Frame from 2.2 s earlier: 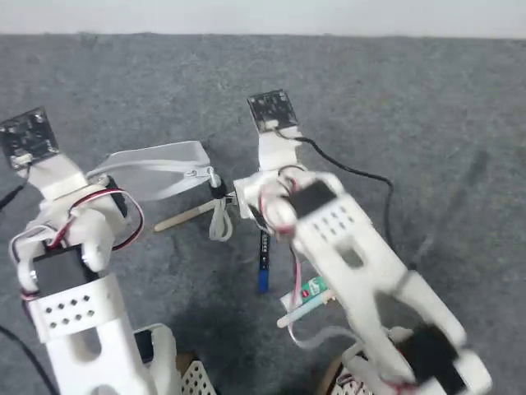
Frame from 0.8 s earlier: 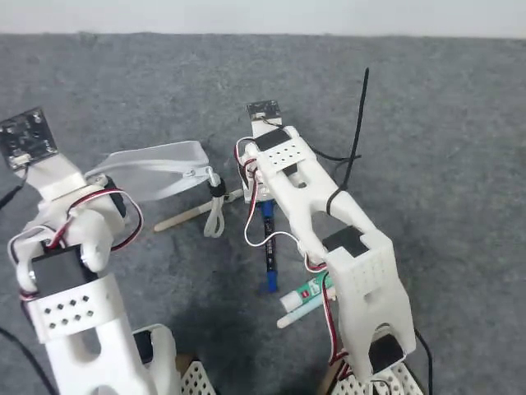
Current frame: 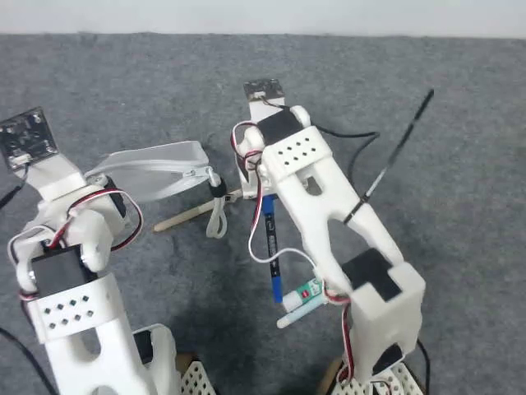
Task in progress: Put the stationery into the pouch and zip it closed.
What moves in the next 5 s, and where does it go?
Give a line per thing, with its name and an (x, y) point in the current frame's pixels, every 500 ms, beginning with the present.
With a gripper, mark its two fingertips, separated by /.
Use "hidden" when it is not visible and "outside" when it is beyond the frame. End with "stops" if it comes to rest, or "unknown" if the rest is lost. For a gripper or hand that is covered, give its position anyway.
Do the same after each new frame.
black marker with blue caps: (272, 249) (269, 248) (266, 247) (257, 242) (247, 236) (218, 202) (202, 180) (200, 171) (187, 156) (202, 140) (196, 131)
right gripper: (261, 199)/(274, 197) (255, 192)/(269, 189) (248, 184)/(264, 180) (238, 179)/(257, 172) (227, 174)/(249, 165) (201, 142)/(223, 134) (191, 124)/(214, 116) (194, 124)/(219, 115) (184, 122)/(211, 110) (203, 114)/(230, 102) (198, 106)/(224, 95)

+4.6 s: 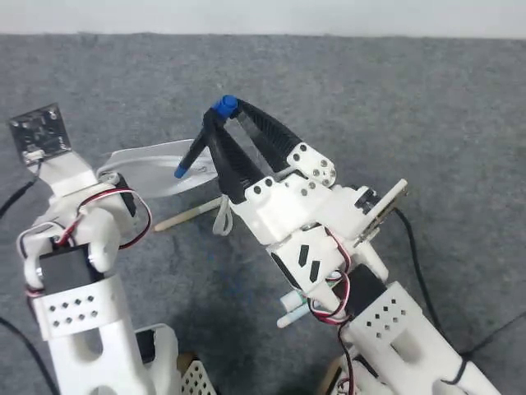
black marker with blue caps: (205, 137) (193, 130) (183, 146) (173, 162) (165, 174) (162, 175) stops
right gripper: (208, 112)/(235, 100) (196, 105)/(221, 94) (184, 130)/(207, 115) (172, 155)/(193, 136) (164, 176)/(186, 154) (210, 189)/(231, 165) (259, 235)/(283, 220) (286, 278)/(306, 256) (296, 300)/(306, 273) (298, 305)/(302, 278) (298, 304)/(298, 284)

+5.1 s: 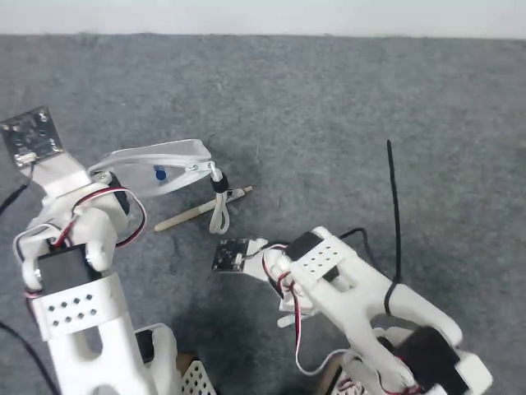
green and white glue stick: hidden hidden hidden hidden (270, 205) (242, 197) (220, 188) (198, 179) (177, 172) (163, 174) (158, 172)
right gripper: (298, 304)/(297, 286) (294, 278)/(301, 263) (298, 249)/(308, 235) (275, 211)/(292, 197) (252, 202)/(271, 188) (219, 196)/(243, 179) (197, 187)/(220, 169) (174, 178)/(197, 159) (154, 171)/(176, 151) (142, 175)/(161, 156) (140, 174)/(156, 156)

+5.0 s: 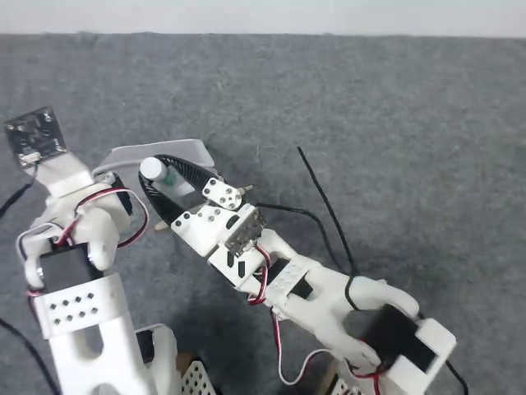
green and white glue stick: (158, 172) (166, 180) (174, 185) (165, 177) stops
right gripper: (140, 174)/(156, 156) (143, 174)/(165, 146) (154, 181)/(178, 153) (174, 190)/(199, 160) (195, 199)/(222, 166) (226, 220)/(252, 185) (260, 261)/(278, 223) (289, 304)/(299, 266) (302, 326)/(308, 290) (297, 323)/(302, 296) (291, 308)/(295, 294)

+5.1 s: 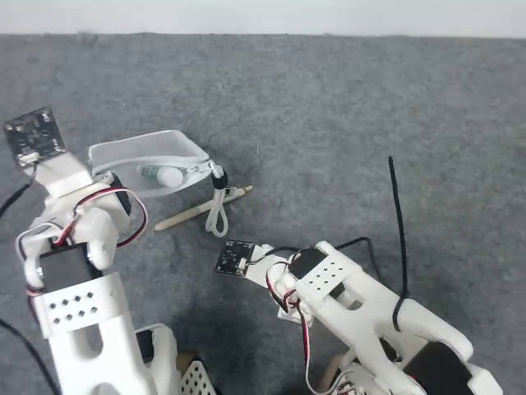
translucent zipper pouch: (149, 164) (149, 164) (149, 164) (149, 164) (149, 164) (149, 164) (149, 164) (149, 164) (145, 169) (148, 167) (187, 167)
green and white glue stick: (161, 175) (161, 175) (161, 175) (161, 175) (161, 175) (161, 175) (161, 175) (161, 175) (147, 190) (154, 187) (182, 186)
light blue pen: hidden hidden hidden (224, 220) (205, 198) (224, 151) (219, 145) (195, 151) (180, 158) (190, 166) (213, 158)
left gripper: (106, 177)/(113, 173) (105, 177)/(112, 173) (106, 177)/(113, 173) (106, 177)/(113, 173) (107, 179)/(114, 174) (107, 179)/(114, 174) (107, 179)/(114, 174) (107, 179)/(114, 174) (110, 181)/(118, 177) (117, 178)/(124, 175) (154, 179)/(162, 177)
right gripper: (290, 304)/(294, 294) (282, 271)/(287, 259) (265, 235)/(275, 222) (209, 222)/(220, 206) (181, 191)/(196, 175) (215, 132)/(241, 125) (216, 134)/(246, 124) (190, 142)/(218, 132) (173, 151)/(193, 143) (183, 161)/(203, 151) (207, 151)/(230, 142)

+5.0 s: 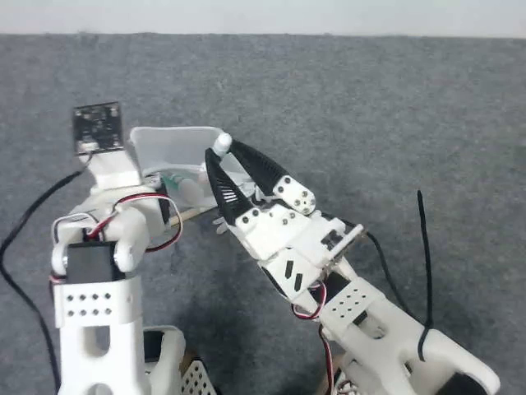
green and white glue stick: (182, 186) (182, 188) (186, 177) (190, 177) (192, 180) (194, 183) (194, 183) (192, 184) hidden hidden hidden
light blue pen: (213, 158) (209, 159) (201, 165) (206, 170) (207, 172) (207, 175) (207, 175) hidden hidden hidden hidden
right gripper: (207, 151)/(230, 142) (200, 151)/(218, 142) (192, 159)/(204, 149) (196, 163)/(227, 135) (204, 172)/(234, 146) (212, 182)/(242, 157) (218, 174)/(224, 170) (193, 181)/(200, 176) (203, 186)/(209, 181) (214, 193)/(219, 188) (205, 196)/(211, 191)

